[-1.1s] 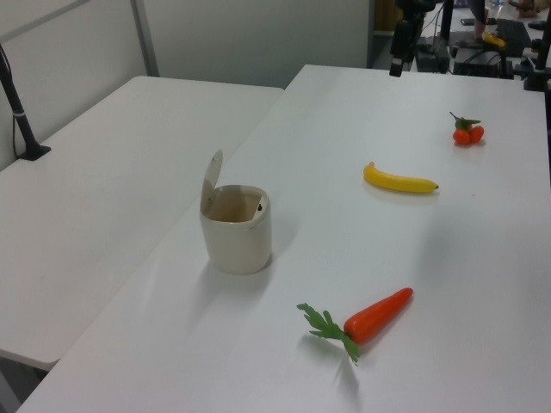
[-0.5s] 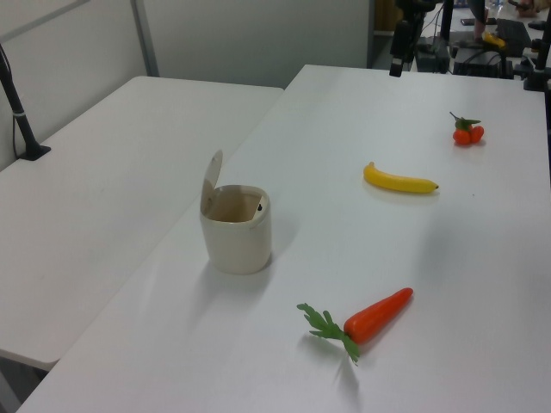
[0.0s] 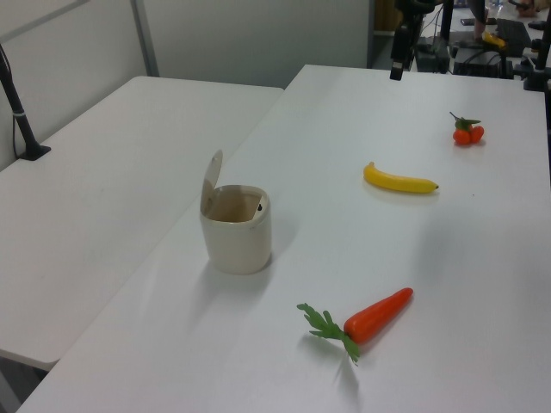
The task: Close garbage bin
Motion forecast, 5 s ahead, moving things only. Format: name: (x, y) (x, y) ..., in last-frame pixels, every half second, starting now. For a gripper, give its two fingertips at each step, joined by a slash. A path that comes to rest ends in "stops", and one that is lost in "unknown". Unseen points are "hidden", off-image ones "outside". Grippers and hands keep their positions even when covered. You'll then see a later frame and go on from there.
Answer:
gripper: (403, 67)/(395, 79) (393, 81)/(393, 81) (377, 87)/(377, 87) (355, 76)/(355, 76) (292, 82)/(292, 83) (252, 95)/(252, 95) (227, 120)/(227, 121) (213, 136)/(213, 136) (209, 150)/(209, 150) (210, 156)/(210, 156) (217, 163)/(216, 163)

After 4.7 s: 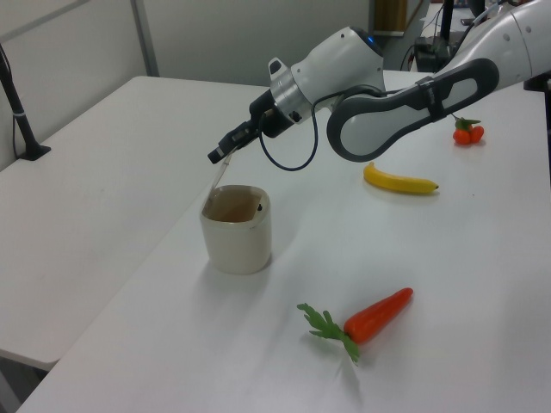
gripper: (212, 159)/(212, 159) (224, 167)/(224, 167) (239, 177)/(239, 178) (248, 190)/(248, 190) (249, 198)/(249, 198) (249, 200)/(249, 200) (260, 183)/(260, 183) (310, 128)/(310, 128) (390, 76)/(387, 79) (432, 42)/(417, 54) (422, 45)/(408, 56)

